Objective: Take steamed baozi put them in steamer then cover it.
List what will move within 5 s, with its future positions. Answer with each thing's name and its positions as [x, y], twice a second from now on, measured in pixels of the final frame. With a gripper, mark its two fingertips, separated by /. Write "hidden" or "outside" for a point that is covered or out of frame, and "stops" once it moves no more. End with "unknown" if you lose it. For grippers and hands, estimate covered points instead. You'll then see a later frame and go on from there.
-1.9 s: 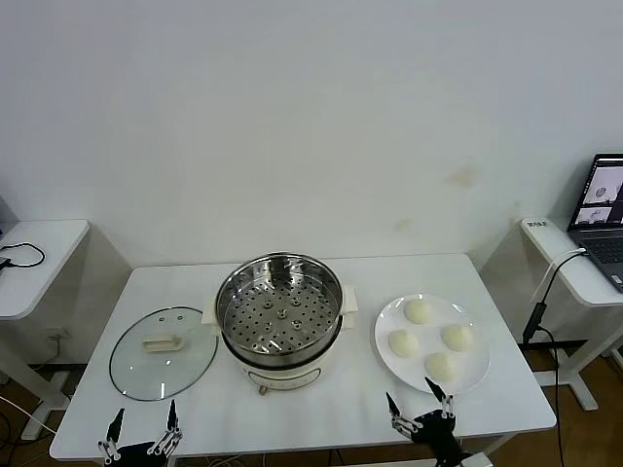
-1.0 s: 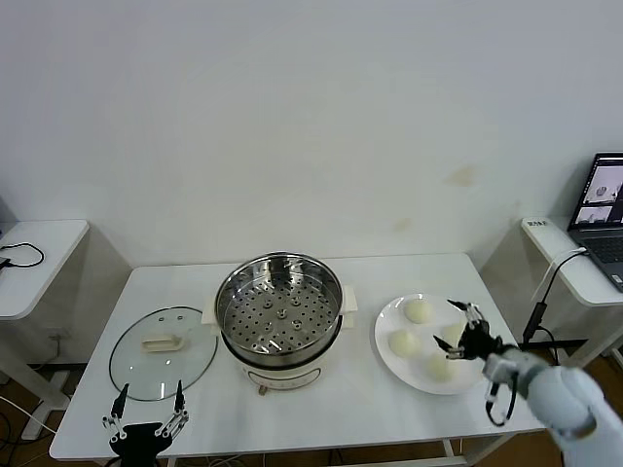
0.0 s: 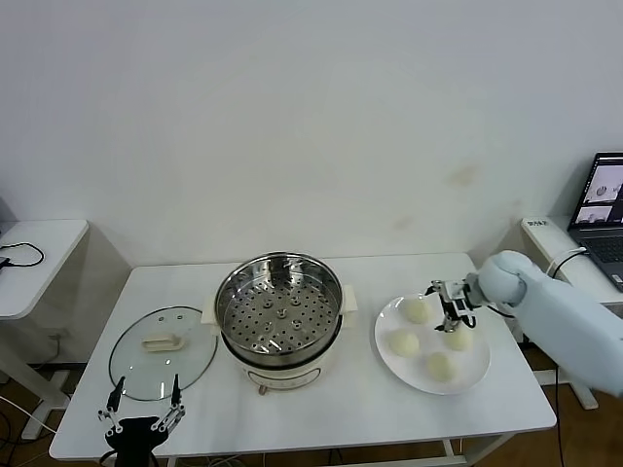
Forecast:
white baozi: [419, 311] [418, 311] [418, 310] [418, 306] [419, 292] [391, 257] [329, 252] [287, 273] [277, 283] stops
robot's left gripper: [122, 379]/[174, 376] [116, 376]/[169, 374] [115, 376]/[168, 373] [115, 376]/[168, 373] [120, 375]/[172, 373] [124, 371]/[175, 370] [114, 369]/[167, 367] [110, 365]/[164, 363] [108, 363]/[162, 360] [108, 363]/[162, 360] [109, 358]/[163, 356]
robot's right gripper: [429, 297]/[436, 329] [422, 295]/[428, 325] [416, 299]/[421, 323] [417, 300]/[421, 318] [419, 285]/[423, 304] [388, 246]/[394, 266] [320, 242]/[330, 262] [279, 267]/[294, 282] [269, 279]/[287, 288] [264, 273]/[295, 287] [287, 252]/[315, 277]

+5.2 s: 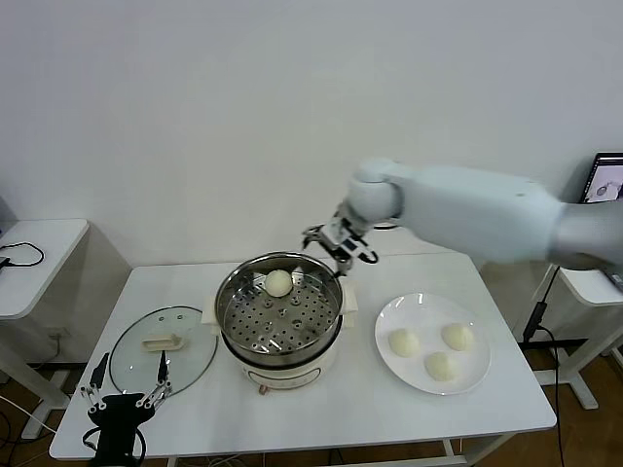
white baozi: [404, 342] [404, 342] [404, 342] [404, 342] [404, 341] [405, 327] [381, 313] [334, 307] [286, 301] [258, 301] [247, 306]
robot's left gripper: [107, 356]/[161, 353] [110, 358]/[162, 356] [105, 355]/[157, 354] [100, 357]/[153, 356] [98, 358]/[151, 356] [100, 357]/[153, 355] [102, 352]/[155, 352] [101, 352]/[155, 351] [95, 351]/[150, 349] stops
robot's right gripper: [313, 249]/[337, 278] [396, 276]/[411, 311] [413, 314]/[426, 349] [408, 326]/[418, 359] [402, 330]/[409, 357] [404, 323]/[409, 343] [401, 278]/[405, 300] [344, 251]/[348, 274] [281, 275]/[284, 299] [253, 293]/[255, 318] [250, 286]/[252, 319]

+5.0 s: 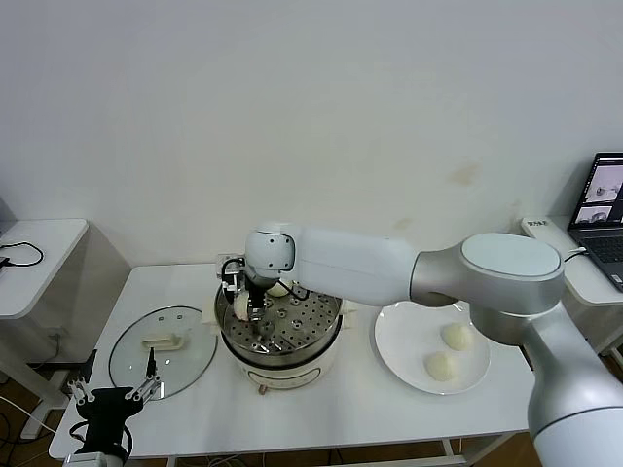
white baozi: [442, 366] [442, 366] [442, 366] [442, 366] [442, 366] [442, 366] [437, 341] [431, 313] [405, 276] [339, 262] [293, 300]
robot's right gripper: [250, 288]/[252, 319] [277, 266]/[283, 301] [373, 278]/[386, 313] [439, 318]/[454, 354] [450, 344]/[464, 379] [442, 353]/[453, 385] [439, 352]/[446, 376] [438, 316]/[444, 340] [405, 260]/[412, 285] [334, 252]/[345, 277] [281, 294]/[299, 316]

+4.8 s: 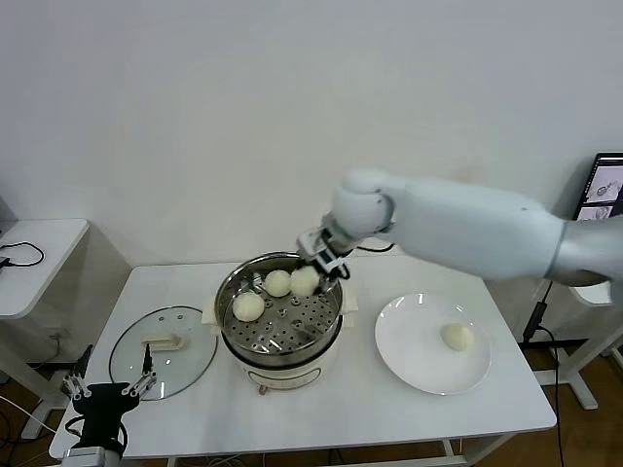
white baozi: [306, 281] [278, 321] [277, 330] [275, 337] stops
white baozi: [458, 337] [458, 337] [458, 337] [458, 337] [458, 337] [458, 337] [458, 337] [458, 337] [458, 337] [452, 320] [446, 303]
robot's left gripper: [91, 347]/[145, 346] [87, 347]/[142, 345] [86, 348]/[142, 346] [86, 347]/[142, 345] [93, 340]/[147, 339] [100, 335]/[153, 335] stops
robot's right gripper: [299, 272]/[314, 296] [269, 312]/[291, 330] [261, 330]/[286, 345] [256, 317]/[291, 337] [284, 278]/[315, 305] [366, 257]/[383, 292] [431, 287]/[442, 322] [455, 311]/[463, 344] [461, 319]/[468, 351] [458, 324]/[463, 349] [459, 317]/[463, 338]

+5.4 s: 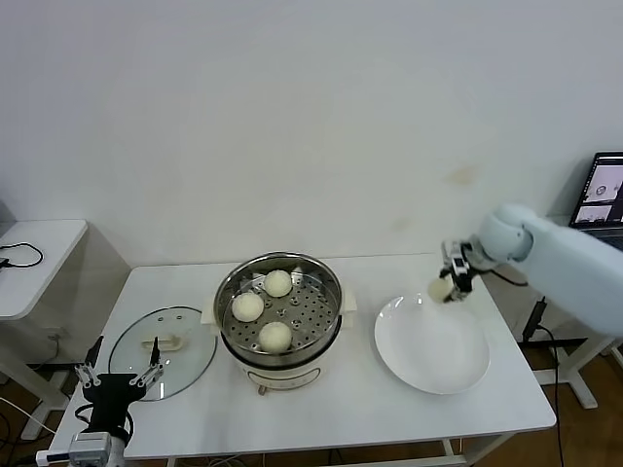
white baozi: [442, 289] [396, 290] [349, 290] [312, 294] [311, 302] stops
robot's left gripper: [101, 338]/[154, 339] [100, 340]/[153, 340] [99, 339]/[151, 339] [98, 336]/[151, 336] [98, 337]/[151, 337] [98, 336]/[151, 335] [101, 333]/[153, 333] [102, 331]/[154, 332] [103, 324]/[150, 335] [131, 327]/[152, 351] [144, 325]/[154, 349]
robot's right gripper: [443, 279]/[446, 301] [377, 239]/[381, 263] [321, 258]/[323, 282] [317, 282]/[318, 305] [315, 289]/[316, 313] [314, 277]/[315, 313] [315, 261]/[311, 299] [342, 232]/[320, 266] [454, 249]/[417, 263] [534, 308]/[492, 311] [548, 333]/[504, 332]

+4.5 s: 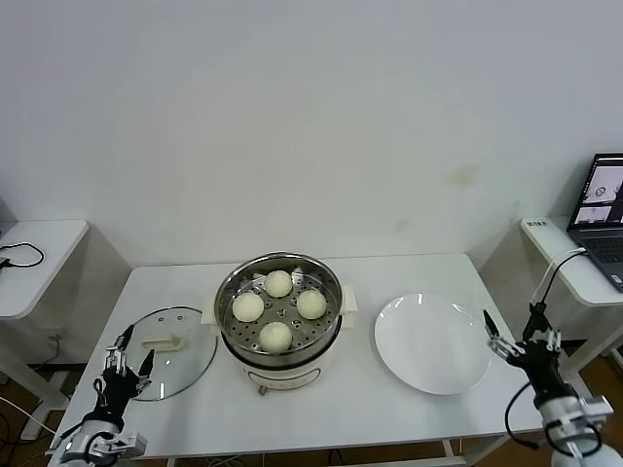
glass lid with cream handle: [164, 353] [164, 353] [164, 353] [164, 353] [162, 351] [153, 346] [136, 332] [117, 313] [173, 292] [208, 295] [243, 299]
robot's left gripper: [131, 327]/[152, 351] [144, 325]/[154, 349] [153, 316]/[160, 341] [153, 312]/[160, 337] [157, 311]/[161, 330] [154, 316]/[155, 320] [133, 306]/[134, 308] [111, 278]/[112, 280] [163, 256]/[165, 258] [219, 249]/[220, 252] [260, 258]/[260, 260]
robot's right gripper: [534, 308]/[492, 311] [548, 333]/[504, 332] [550, 341]/[506, 340] [546, 348]/[502, 347] [540, 351]/[496, 350] [534, 349]/[491, 348] [526, 346]/[484, 347] [514, 347]/[472, 350] [510, 356]/[467, 361] [492, 362]/[450, 368] [478, 366]/[438, 373]

